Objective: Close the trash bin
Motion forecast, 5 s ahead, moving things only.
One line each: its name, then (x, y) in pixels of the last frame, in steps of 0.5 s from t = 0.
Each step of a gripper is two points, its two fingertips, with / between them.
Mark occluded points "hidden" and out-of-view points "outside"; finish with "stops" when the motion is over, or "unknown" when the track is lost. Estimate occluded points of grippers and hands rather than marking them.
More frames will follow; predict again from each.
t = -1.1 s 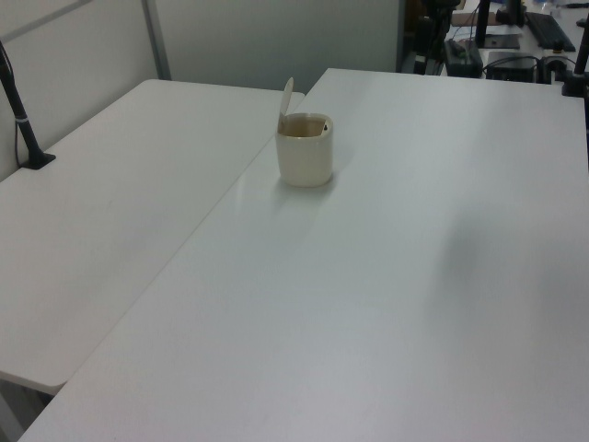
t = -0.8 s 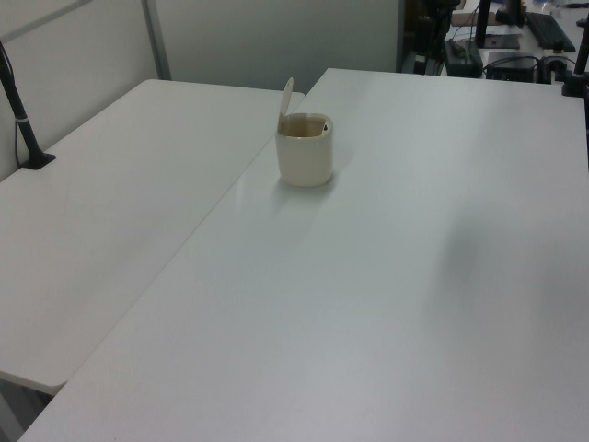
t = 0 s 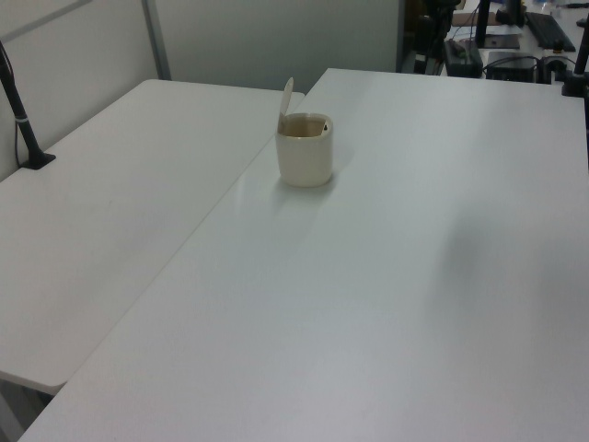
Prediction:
gripper: (434, 58)/(420, 72) (424, 41)/(406, 52) (370, 38)/(347, 35) (322, 36)/(322, 36) (296, 49)/(296, 48) (285, 65)/(285, 64) (282, 74)/(282, 74) (282, 81)/(282, 81) (283, 80)/(282, 80) (293, 87)/(293, 87) (300, 102)/(300, 101)

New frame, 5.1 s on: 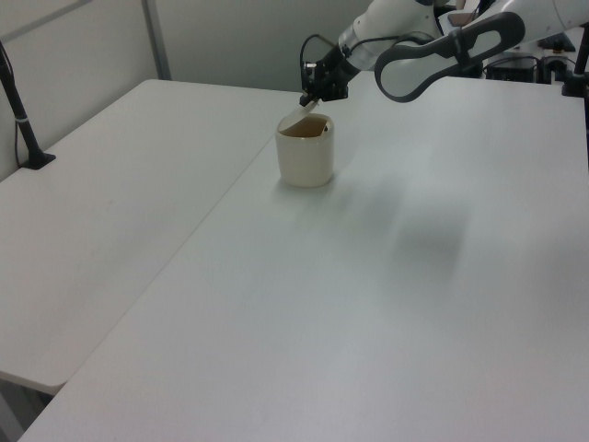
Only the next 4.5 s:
gripper: (302, 103)/(302, 103) (313, 121)/(313, 121) (319, 122)/(319, 121) (322, 122)/(322, 122) (349, 91)/(348, 91) (401, 68)/(380, 67) (444, 53)/(404, 56) (452, 54)/(419, 64) (445, 46)/(429, 61) (442, 49)/(427, 64)

